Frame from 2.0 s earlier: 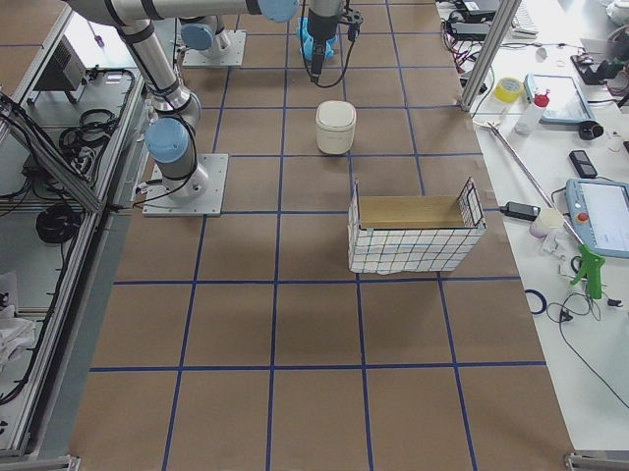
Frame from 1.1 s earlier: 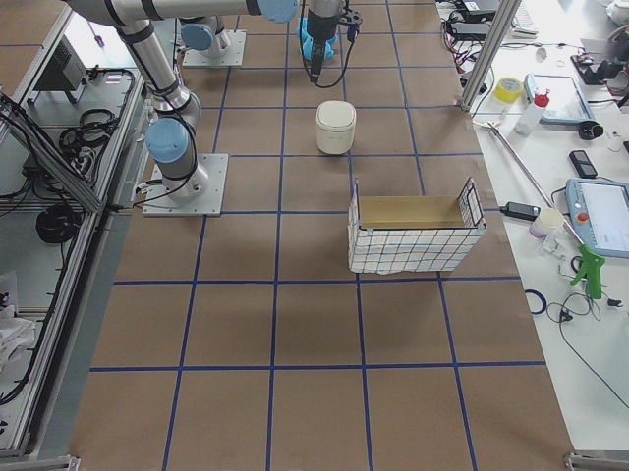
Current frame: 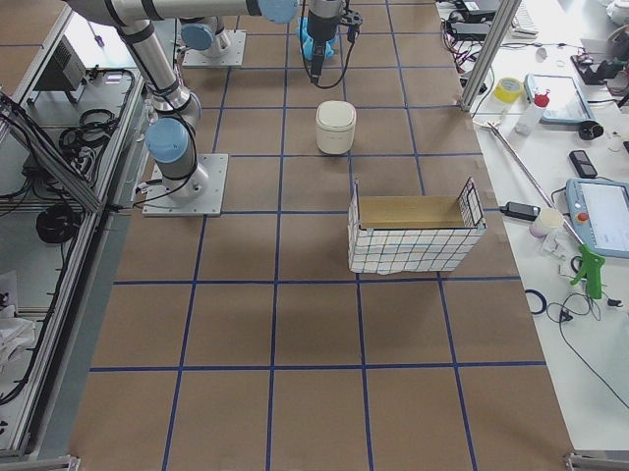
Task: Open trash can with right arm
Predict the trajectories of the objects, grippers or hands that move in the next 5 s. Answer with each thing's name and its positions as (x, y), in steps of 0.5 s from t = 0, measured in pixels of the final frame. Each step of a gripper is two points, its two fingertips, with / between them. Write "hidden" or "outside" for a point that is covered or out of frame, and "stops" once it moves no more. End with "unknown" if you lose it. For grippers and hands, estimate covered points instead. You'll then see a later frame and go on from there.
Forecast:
black robot gripper: (313, 81)/(316, 81) (313, 81)/(316, 81) (313, 81)/(316, 81) (314, 82)/(316, 82) (314, 82)/(316, 82) (314, 81)/(316, 81) (318, 81)/(319, 81) (325, 88)/(327, 88) (330, 100)/(332, 100) (334, 110)/(336, 110) (335, 112)/(337, 112)

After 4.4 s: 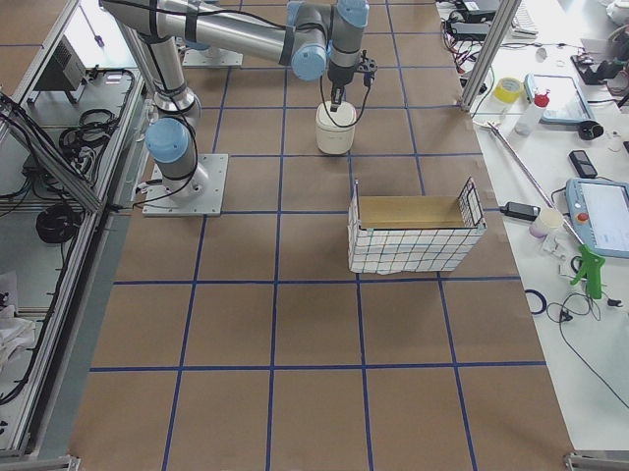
black robot gripper: (333, 110)/(335, 110) (335, 112)/(337, 112) (337, 114)/(339, 114) (338, 116)/(340, 116) (338, 119)/(340, 119) (338, 121)/(340, 121) (338, 122)/(340, 122) (339, 121)/(341, 121) (344, 112)/(346, 112) (341, 99)/(343, 99) (338, 88)/(340, 88)

